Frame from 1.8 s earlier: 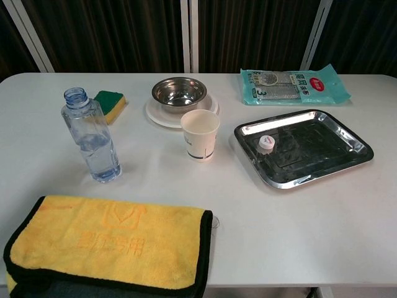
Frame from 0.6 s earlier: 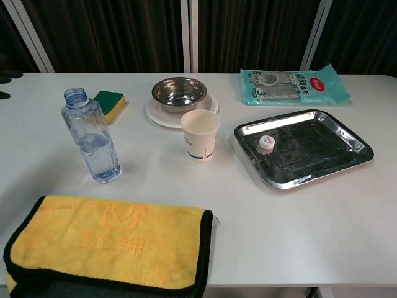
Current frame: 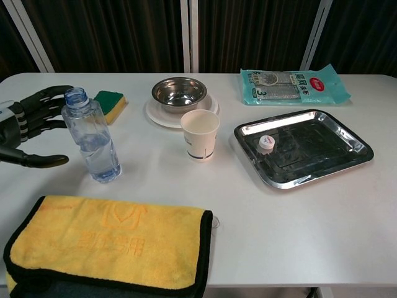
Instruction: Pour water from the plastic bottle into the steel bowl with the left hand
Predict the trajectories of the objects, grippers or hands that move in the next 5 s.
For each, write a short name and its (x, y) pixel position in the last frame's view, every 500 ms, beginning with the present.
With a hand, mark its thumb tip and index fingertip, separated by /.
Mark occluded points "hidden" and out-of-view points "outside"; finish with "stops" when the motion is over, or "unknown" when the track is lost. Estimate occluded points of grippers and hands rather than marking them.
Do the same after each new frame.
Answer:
clear plastic water bottle: (92, 137) (92, 137) (93, 136) (93, 136) (93, 135) (91, 134) (88, 128) (83, 114) (89, 107) (106, 97) (123, 96)
left robot hand: (68, 160)/(73, 88) (94, 158)/(100, 97) (108, 156)/(116, 109) (117, 147)/(122, 114) (118, 134)/(119, 119) (116, 128)/(115, 121) (114, 122)/(113, 116) (112, 108)/(109, 102) (119, 111)/(118, 100) (136, 107)/(135, 94) (152, 109)/(152, 93)

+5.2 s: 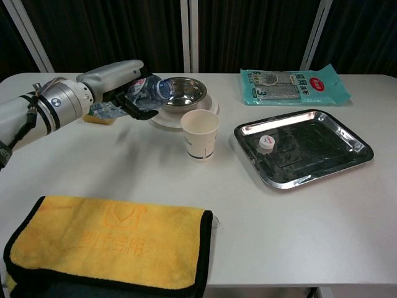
clear plastic water bottle: (130, 98) (135, 99) (141, 97) (145, 96) (145, 94) (147, 94) (147, 93) (151, 93) (149, 84) (118, 75) (84, 79)
left robot hand: (158, 112)/(158, 95) (161, 115)/(164, 96) (164, 116)/(171, 96) (164, 117)/(174, 96) (164, 115)/(175, 94) (165, 115)/(176, 93) (165, 114)/(176, 93) (172, 111)/(179, 91) (177, 95)/(175, 80) (148, 75)/(143, 68) (113, 73)/(107, 69)

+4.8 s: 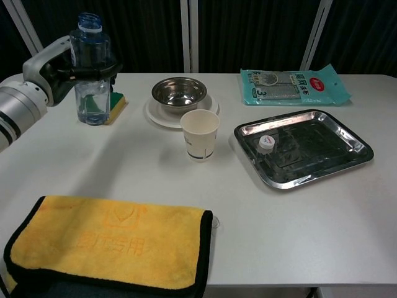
clear plastic water bottle: (92, 70) (71, 93) (60, 111) (62, 117) (60, 119) (60, 120) (59, 120) (58, 122) (58, 122) stops
left robot hand: (121, 65)/(116, 60) (100, 86)/(94, 81) (88, 102)/(82, 97) (88, 108)/(86, 101) (85, 109)/(91, 100) (84, 110)/(89, 95) (82, 110)/(79, 78) (82, 115)/(71, 76) (86, 132)/(71, 79) (51, 119)/(35, 67) outside

